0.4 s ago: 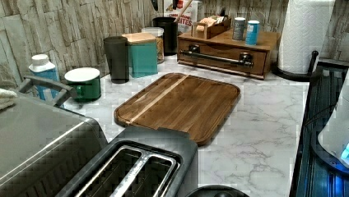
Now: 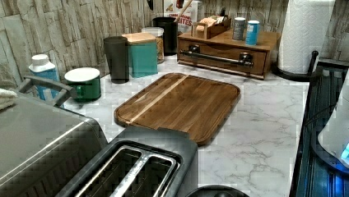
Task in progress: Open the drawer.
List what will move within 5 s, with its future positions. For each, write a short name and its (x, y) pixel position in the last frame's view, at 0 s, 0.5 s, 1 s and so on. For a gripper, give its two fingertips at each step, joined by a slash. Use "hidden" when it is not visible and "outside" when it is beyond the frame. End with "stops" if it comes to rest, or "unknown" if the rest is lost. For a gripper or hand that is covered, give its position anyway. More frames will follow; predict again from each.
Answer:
black robot gripper: (152, 10)/(164, 0) (159, 18)/(174, 9) (167, 27)/(184, 17) (181, 35)/(197, 25) (192, 29)/(207, 20) (197, 28)/(213, 20) (196, 36)/(211, 27) (198, 49)/(210, 38) (200, 62)/(210, 51) (203, 74)/(212, 63) (202, 77)/(211, 65)

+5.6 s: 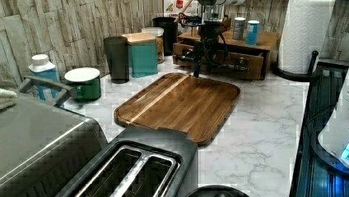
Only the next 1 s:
wooden drawer with metal handle: (219, 60) (212, 65) (208, 69)
black robot gripper: (196, 78)/(207, 68) (184, 87)/(198, 77) (179, 94)/(193, 82)

